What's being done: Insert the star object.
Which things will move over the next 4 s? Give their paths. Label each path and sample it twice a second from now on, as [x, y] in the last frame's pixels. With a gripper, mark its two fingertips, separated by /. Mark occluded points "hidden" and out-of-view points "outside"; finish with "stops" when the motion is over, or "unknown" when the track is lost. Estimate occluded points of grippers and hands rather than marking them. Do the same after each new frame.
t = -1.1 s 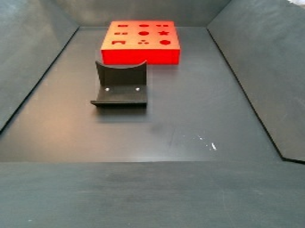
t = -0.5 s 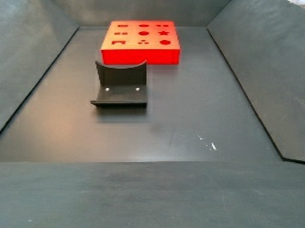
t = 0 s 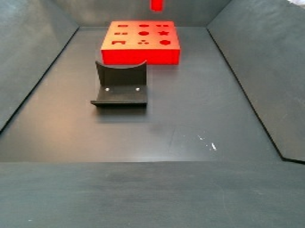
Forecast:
red star peg: [157, 2] [159, 6] [162, 11] [164, 15] [164, 15] [163, 16] [163, 16] [164, 18] [165, 20]
robot gripper: outside outside outside [160, 5]/[171, 7] [160, 5]/[170, 8] [159, 6]/[170, 9] [159, 7]/[170, 10] [160, 8]/[171, 11] [161, 10]/[172, 13]

